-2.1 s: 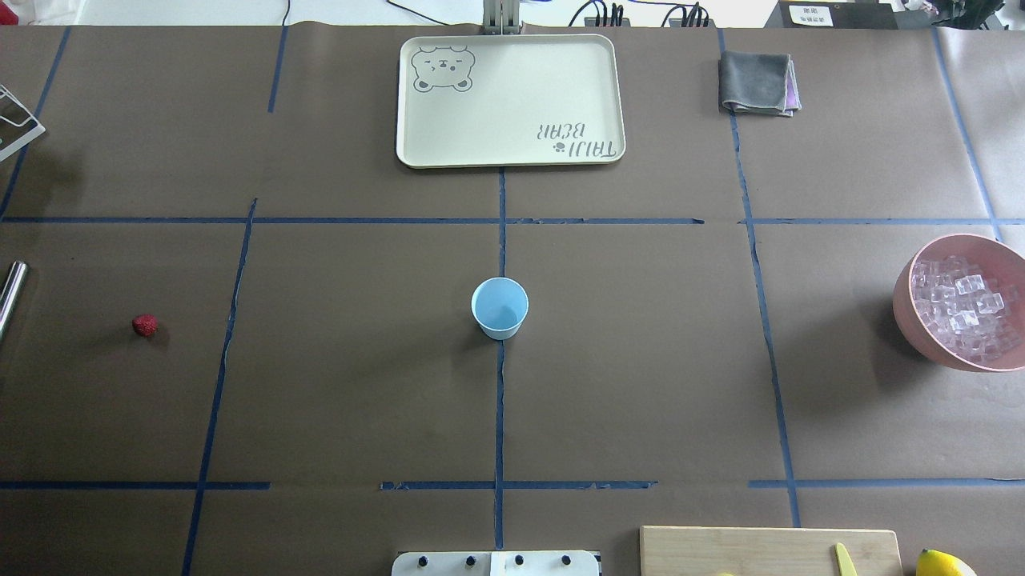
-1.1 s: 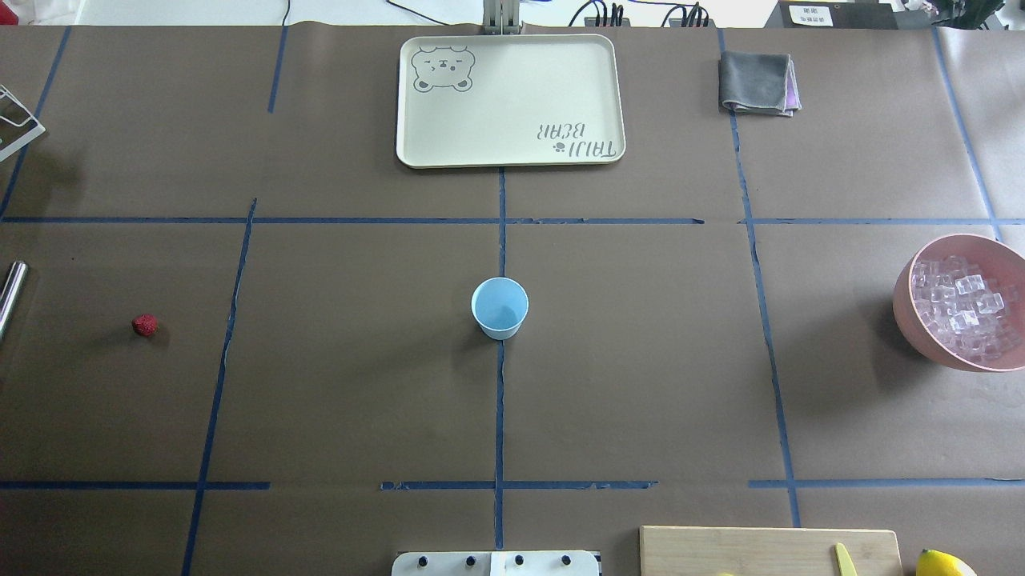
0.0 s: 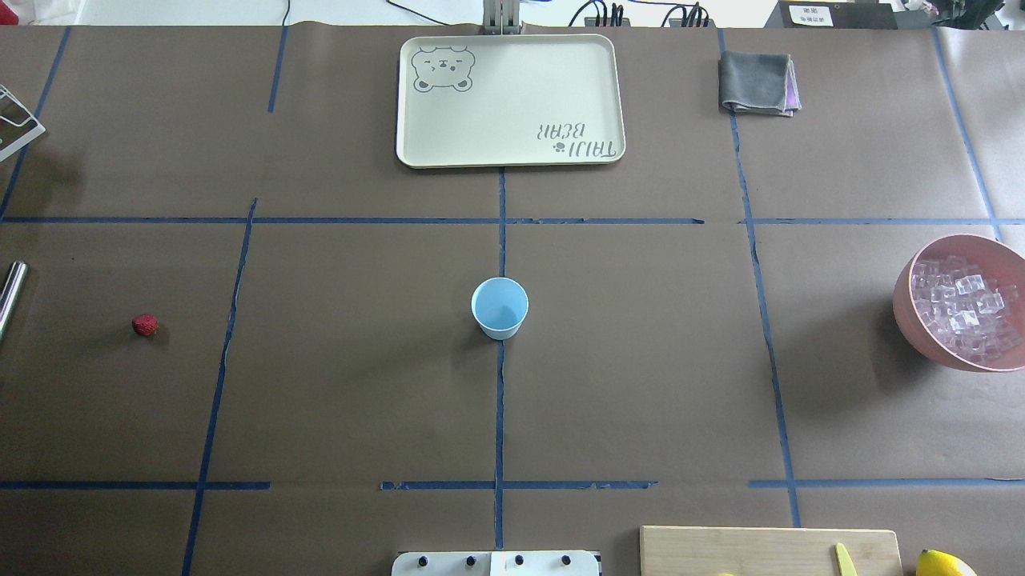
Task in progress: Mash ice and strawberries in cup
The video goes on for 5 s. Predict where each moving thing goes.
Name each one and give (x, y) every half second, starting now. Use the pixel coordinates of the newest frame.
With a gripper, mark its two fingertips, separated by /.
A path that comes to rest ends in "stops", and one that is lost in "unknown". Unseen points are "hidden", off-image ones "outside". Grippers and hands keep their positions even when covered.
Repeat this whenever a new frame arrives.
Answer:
clear ice cube: (964, 320) (964, 320) (964, 320) (964, 320) (964, 320) (964, 320) (964, 320) (964, 320) (964, 320) (969, 316) (965, 283)
robot's right gripper: outside (1009, 297)/outside (983, 317)/outside (966, 325)/(1010, 325) (953, 324)/(996, 323) (940, 317)/(983, 316) (940, 316)/(983, 315) (937, 319)/(980, 317) (937, 322)/(975, 321) (947, 319)/(963, 319) (977, 296)/(993, 296)

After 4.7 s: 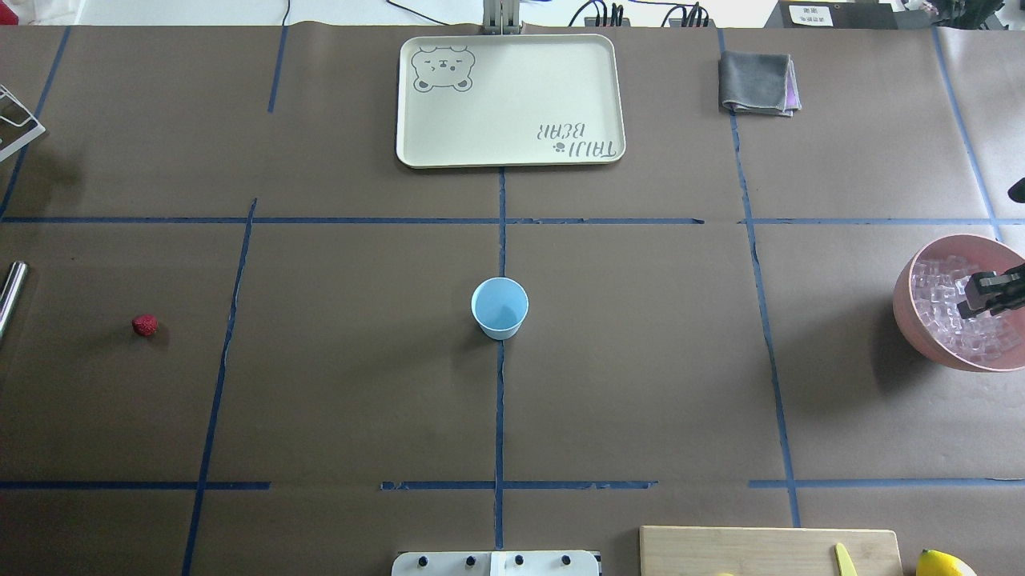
clear ice cube: (975, 312) (958, 262) (738, 223) (549, 246) (489, 271) (486, 284) (490, 290) (493, 302) (495, 313) stops
robot's right gripper: (961, 313)/(976, 313) (950, 261)/(967, 261) (726, 206)/(744, 208) (518, 249)/(534, 251) (474, 277)/(490, 280) (486, 286)/(501, 289) (487, 289)/(508, 292) (480, 288)/(519, 293) (470, 284)/(525, 292) (459, 275)/(524, 285) (541, 239)/(611, 251)

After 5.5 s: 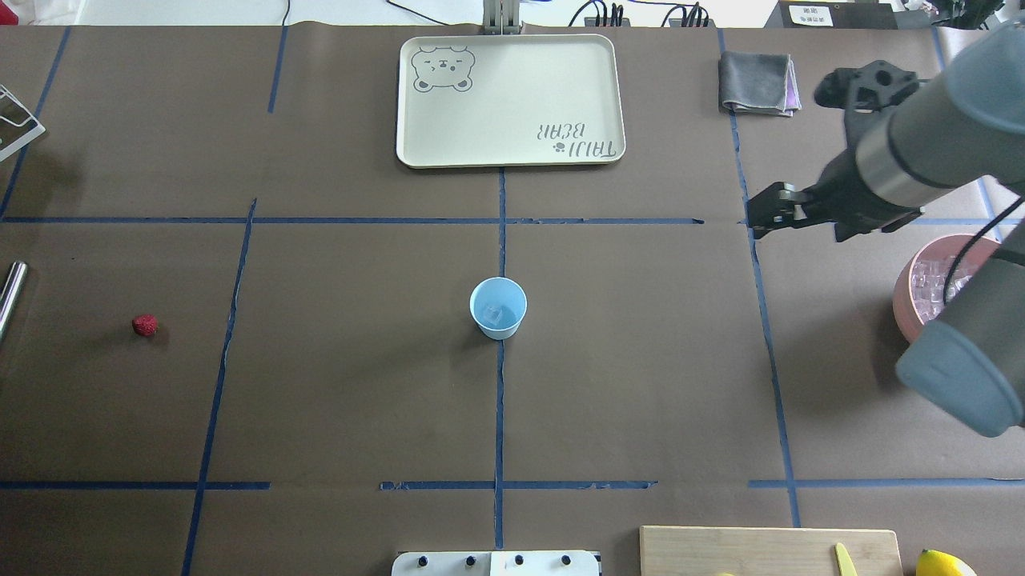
clear ice cube: hidden (990, 302) (990, 302) (990, 302) (990, 302) (990, 302) (990, 302) (989, 306) (1001, 306) (1001, 282) (911, 232)
robot's right gripper: (750, 232)/(825, 235) (930, 254)/(1005, 247) (978, 275)/outside (970, 291)/outside (962, 308)/(1012, 302) (964, 311)/(1013, 305) (963, 311)/(1010, 305) (965, 311)/(1010, 306) (983, 307)/(1002, 305) (1012, 294)/outside (897, 228)/(915, 228)

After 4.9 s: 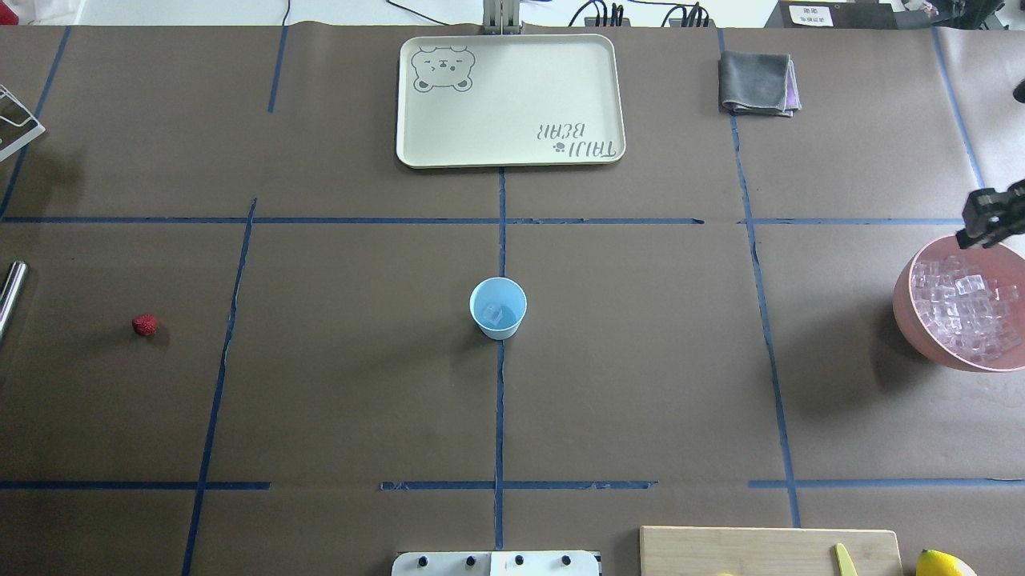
clear ice cube: (975, 245) (734, 235) (558, 275) (496, 300) (497, 310) (502, 318) stops
robot's right gripper: (956, 245)/(973, 244) (715, 234)/(732, 236) (519, 278)/(535, 281) (489, 306)/(504, 309) (485, 307)/(507, 311) (476, 302)/(516, 309) (463, 290)/(528, 302) (560, 240)/(633, 251) (830, 212)/(910, 213) (998, 232)/outside (993, 259)/outside

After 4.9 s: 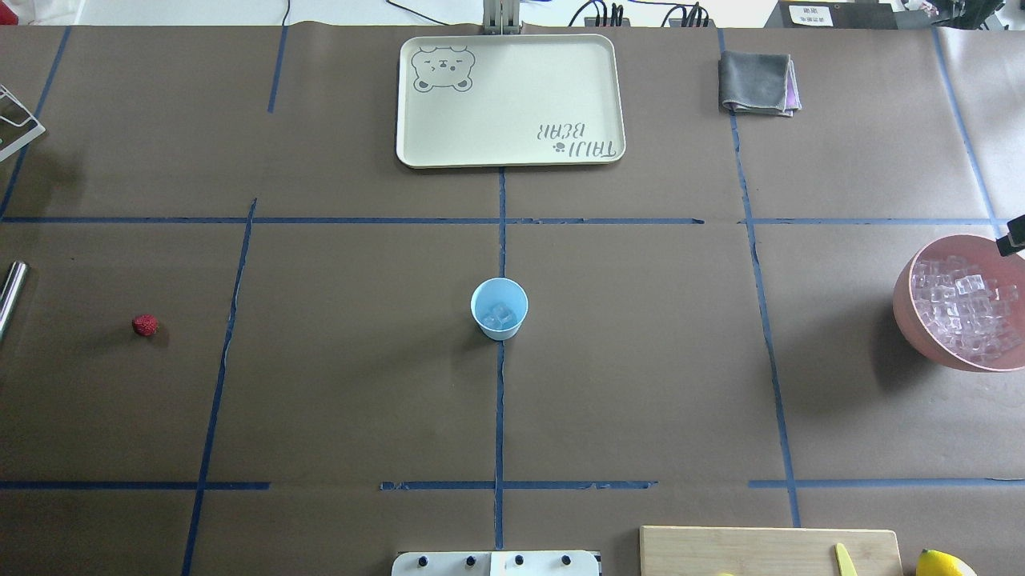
clear ice cube: (969, 285) (969, 285) (969, 285) (969, 285) (969, 285) (968, 286) (972, 283) (980, 270) (914, 228) (740, 213) (571, 253)
robot's right gripper: (1000, 250)/outside (962, 277)/outside (948, 293)/(1008, 290) (945, 292)/(1000, 290) (946, 292)/(994, 289) (944, 289)/(990, 287) (956, 289)/(970, 289) (971, 270)/(986, 270) (910, 218)/(927, 218) (722, 215)/(741, 217) (557, 258)/(574, 261)

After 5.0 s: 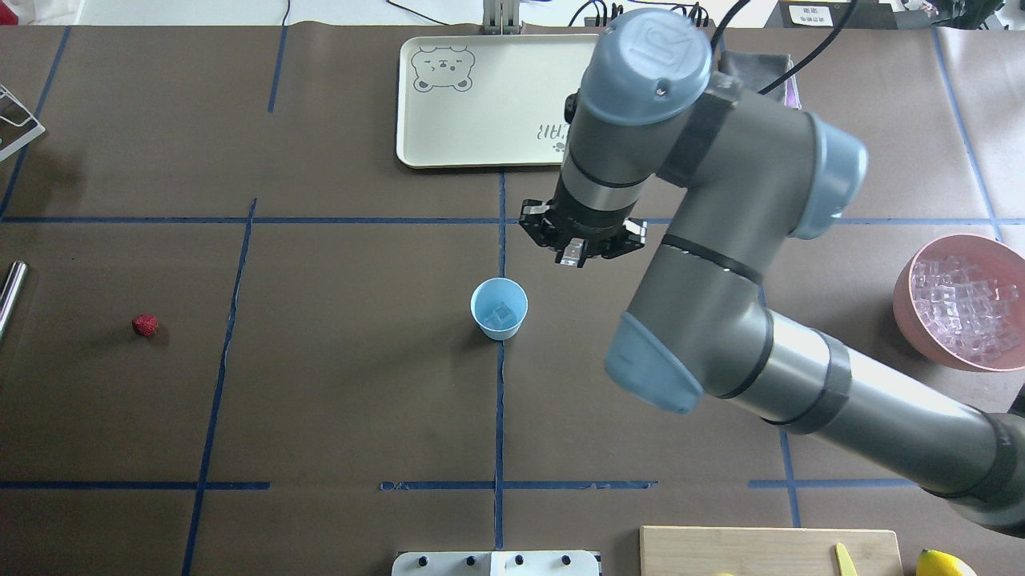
clear ice cube: (572, 253) (514, 282) (499, 295) (492, 298) (493, 302) (497, 309) stops
robot's left gripper: outside outside outside outside outside outside outside outside (42, 274)/(108, 272) (96, 312)/(155, 309) (106, 330)/(165, 328)
robot's right gripper: (559, 258)/(576, 261) (503, 283)/(519, 286) (496, 298)/(511, 300) (487, 299)/(502, 301) (477, 296)/(512, 302) (464, 291)/(524, 301) (466, 265)/(531, 277) (581, 211)/(649, 217) (789, 178)/(857, 169) (953, 181)/(1021, 168) (1023, 199)/outside

